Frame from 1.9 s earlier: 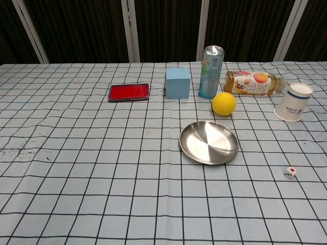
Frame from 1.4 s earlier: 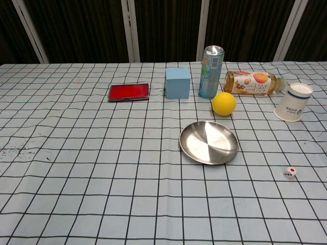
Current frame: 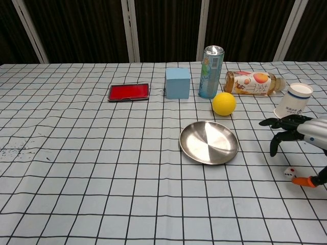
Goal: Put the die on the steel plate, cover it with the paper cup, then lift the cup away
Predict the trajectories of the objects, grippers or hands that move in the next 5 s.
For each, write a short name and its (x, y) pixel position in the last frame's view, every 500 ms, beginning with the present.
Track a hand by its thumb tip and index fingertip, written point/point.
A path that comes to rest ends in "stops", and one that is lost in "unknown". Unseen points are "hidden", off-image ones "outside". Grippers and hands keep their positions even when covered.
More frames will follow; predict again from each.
small white die: (290, 173) (290, 173) (290, 173) (290, 173) (290, 173) (287, 173) (280, 166) (249, 148) (211, 133) (207, 139) (207, 143)
robot hand with orange thumb tip: (293, 181)/(272, 155) (292, 181)/(276, 161) (295, 181)/(281, 164) (296, 180)/(286, 167) (294, 178)/(288, 167) (292, 177)/(286, 167) (285, 170)/(278, 159) (253, 152)/(247, 142) (215, 136)/(211, 127) (212, 142)/(206, 131) (217, 142)/(202, 117)

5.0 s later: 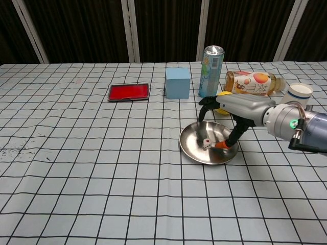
white paper cup with blue stripe: (293, 103) (293, 103) (293, 103) (293, 103) (293, 103) (294, 103) (294, 102) (285, 96) (259, 90) (238, 106) (222, 120)
robot hand with orange thumb tip: (215, 145)/(200, 121) (244, 98)/(228, 63) (287, 88)/(276, 55) (297, 95)/(286, 68) (299, 97)/(290, 78) (301, 99)/(293, 83) (300, 96)/(294, 81) (291, 90)/(284, 74) (268, 84)/(257, 64) (246, 101)/(235, 80) (230, 116)/(219, 95)

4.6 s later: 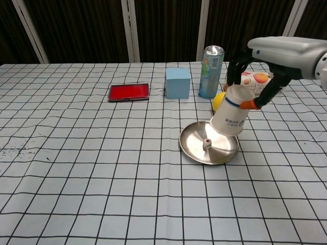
small white die: (207, 143) (207, 143) hidden hidden hidden hidden hidden hidden hidden hidden (200, 151)
white paper cup with blue stripe: (232, 111) (219, 124) (211, 138) (197, 130) (198, 116) (209, 137) (204, 130) (203, 124) (209, 127) (198, 130) (227, 85)
round steel plate: (209, 143) (209, 143) (209, 143) (205, 142) (199, 136) (207, 142) (206, 145) (205, 145) (205, 140) (203, 144) (203, 144)
robot hand with orange thumb tip: (241, 106)/(230, 85) (226, 119)/(216, 99) (216, 134)/(206, 114) (200, 126)/(193, 107) (202, 113)/(198, 94) (214, 132)/(205, 113) (205, 125)/(202, 109) (201, 119)/(203, 107) (211, 122)/(213, 110) (202, 124)/(205, 111) (231, 80)/(238, 69)

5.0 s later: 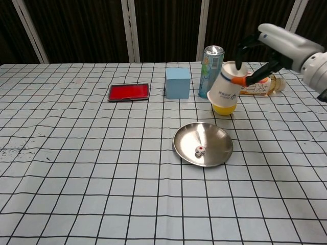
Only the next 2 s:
white paper cup with blue stripe: (227, 85) (262, 100) (284, 110) stops
robot hand with orange thumb tip: (231, 80)/(238, 69) (266, 95)/(272, 84) (288, 105)/(293, 95) (297, 104)/(296, 80) (306, 99)/(299, 55)

